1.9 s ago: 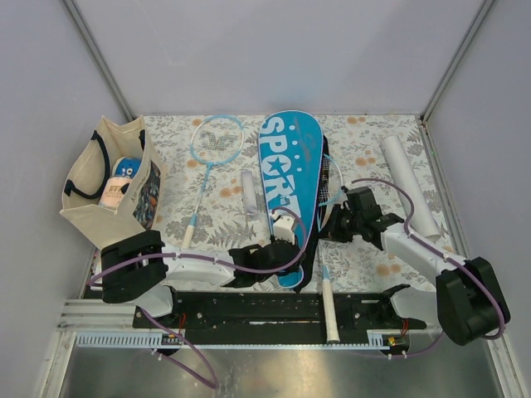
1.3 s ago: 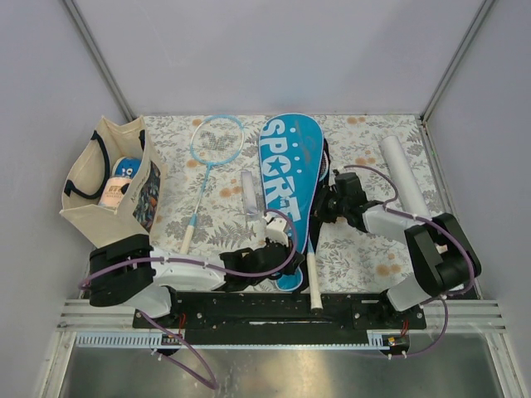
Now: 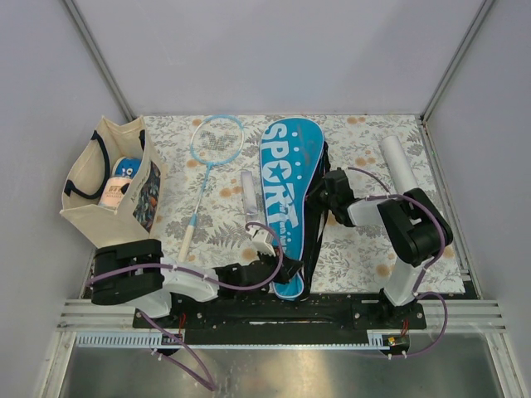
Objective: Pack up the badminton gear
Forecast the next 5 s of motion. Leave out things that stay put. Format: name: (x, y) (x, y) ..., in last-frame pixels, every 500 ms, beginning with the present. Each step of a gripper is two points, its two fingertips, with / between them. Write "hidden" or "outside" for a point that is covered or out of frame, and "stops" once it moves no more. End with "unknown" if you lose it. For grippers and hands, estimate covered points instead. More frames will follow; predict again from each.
light blue badminton racket: (203, 188) (203, 188) (203, 188) (203, 188) (203, 188) (204, 188) (206, 189) (206, 191) (211, 190) (216, 190) (218, 190)
robot's left gripper: (303, 263)/(303, 263) (303, 270)/(311, 272) (295, 255)/(309, 260) (223, 206)/(241, 205) (190, 197)/(208, 197) (189, 213)/(202, 214) (198, 218)/(203, 218) (206, 221)/(207, 221) (218, 221)/(219, 220) (224, 218)/(224, 217) (223, 217)/(224, 217)
robot's right gripper: (298, 197)/(299, 197) (296, 196)/(300, 202) (313, 199)/(323, 208) (317, 200)/(332, 206) (311, 204)/(324, 205) (311, 204)/(324, 204) (312, 208)/(325, 208) (303, 211)/(314, 214) (255, 235)/(269, 237) (224, 235)/(238, 236) (221, 234)/(226, 234)

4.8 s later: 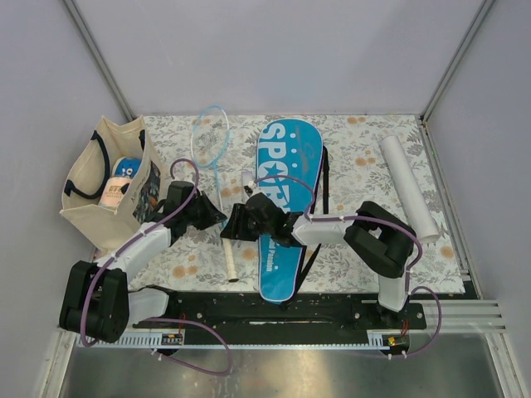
light blue badminton racket: (218, 189) (218, 192) (231, 183) (278, 171) (322, 171) (351, 180) (360, 189) (356, 199) (356, 203) (358, 202) (351, 207)
robot's left gripper: (224, 218)/(225, 217) (217, 217)/(228, 211) (206, 200)/(226, 195) (210, 205)/(231, 205) (256, 223)/(275, 231) (293, 235)/(310, 244) (299, 238)/(305, 241) (302, 230)/(302, 230) (295, 234)/(311, 242) (289, 240)/(304, 249) (296, 240)/(296, 240)
robot's right gripper: (222, 234)/(231, 235) (222, 236)/(227, 236) (229, 227)/(234, 228) (273, 215)/(277, 216) (318, 223)/(323, 225) (343, 230)/(348, 232) (342, 233)/(348, 236) (339, 246)/(344, 249) (342, 249)/(347, 251) (345, 248)/(350, 250) (339, 249)/(344, 252)

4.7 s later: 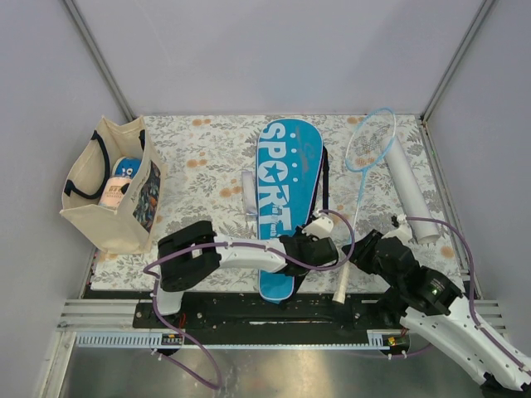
blue SPORT racket cover: (285, 205) (287, 200) (290, 194) (288, 194) (283, 192) (287, 193) (293, 194) (294, 193) (294, 192) (294, 191) (293, 196)
light blue badminton racket: (358, 201) (345, 210) (337, 216) (322, 220) (307, 229) (298, 224) (295, 207) (294, 198) (293, 196) (292, 194) hidden
robot's left gripper: (295, 242)/(296, 243) (296, 229)/(296, 229) (302, 220)/(302, 220) (299, 220)/(299, 220) (294, 218)/(294, 219) (295, 215)/(296, 215) (296, 223)/(296, 223) (293, 227)/(293, 227) (293, 228)/(293, 229) (296, 225)/(297, 225) (301, 229)/(306, 231)
robot's right gripper: (344, 248)/(349, 251) (334, 255)/(339, 258) (330, 258)/(334, 261) (312, 268)/(316, 271) (307, 282)/(310, 285) (305, 271)/(308, 274) (294, 245)/(297, 247) (291, 233)/(295, 235) (294, 230)/(298, 232) (291, 228)/(295, 230) (299, 216)/(313, 223)

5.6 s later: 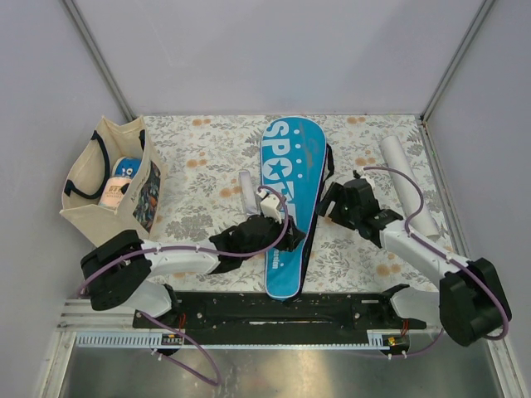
blue SPORT racket cover: (291, 202) (291, 202) (291, 202) (312, 192) (329, 179) (323, 185) (317, 190) (314, 197) (310, 197) stops
robot's left gripper: (292, 229)/(305, 234) (288, 243)/(301, 249) (284, 249)/(297, 255) (270, 215)/(287, 221) (231, 182)/(253, 181) (227, 146)/(247, 140) (224, 126)/(243, 117) (225, 117)/(242, 107) (225, 129)/(241, 118) (219, 140)/(235, 130) (218, 148)/(230, 138)
robot's right gripper: (317, 208)/(336, 217) (309, 212)/(322, 218) (309, 214)/(309, 214) (321, 200)/(321, 200) (337, 178)/(337, 178) (325, 185)/(325, 185) (317, 192)/(317, 192) (311, 205)/(311, 205) (312, 209)/(312, 209) stops

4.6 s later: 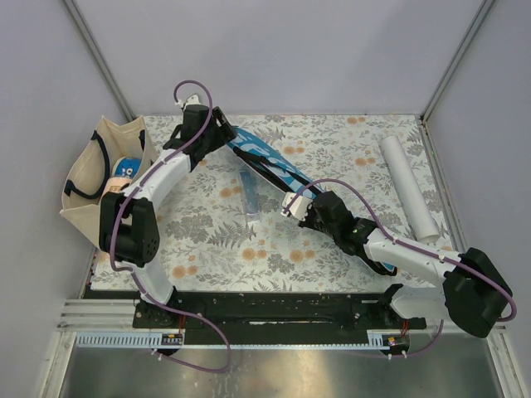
blue SPORT racket cover: (309, 197) (306, 197) (304, 197) (304, 200) (304, 200) (303, 200) (303, 202) (304, 203) (301, 195) (297, 191) (296, 194)
robot's left gripper: (218, 142)/(234, 132) (219, 147)/(229, 138) (226, 142)/(226, 142) (227, 144)/(227, 144) (227, 143)/(228, 143) (227, 145)/(228, 145) (228, 147)/(228, 147) (229, 150)/(229, 150) (224, 144)/(224, 144) stops
robot's right gripper: (311, 209)/(311, 209) (310, 210)/(310, 210) (307, 214)/(309, 209) (295, 196)/(306, 184) (301, 201)/(306, 196) (297, 198)/(297, 198) (267, 230)/(267, 230) (281, 217)/(281, 217) (291, 191)/(291, 191) (267, 204)/(267, 204) (283, 208)/(283, 208)

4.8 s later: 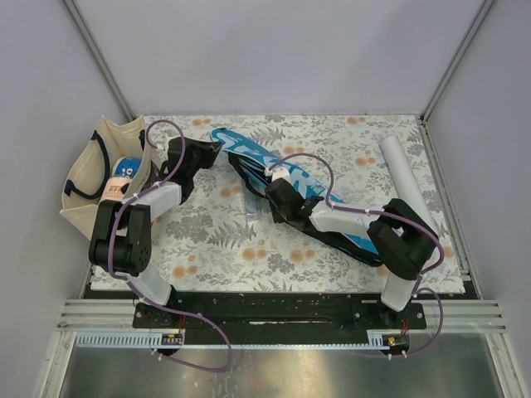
blue SPORT racket cover: (295, 192) (297, 196) (299, 188) (300, 178) (302, 178) (300, 181) (305, 180) (306, 183) stops
robot's left gripper: (220, 144)/(221, 143) (219, 148)/(219, 147) (217, 151)/(217, 151) (217, 151)/(217, 151) (219, 152)/(219, 152) (219, 153)/(220, 152) (221, 153)/(222, 153) stops
robot's right gripper: (277, 211)/(277, 211) (284, 185)/(284, 185) (299, 159)/(299, 159) (294, 143)/(305, 145) (294, 149)/(311, 151) (288, 161)/(302, 162) (240, 181)/(252, 177) (229, 175)/(242, 173) (229, 170)/(237, 169) stops

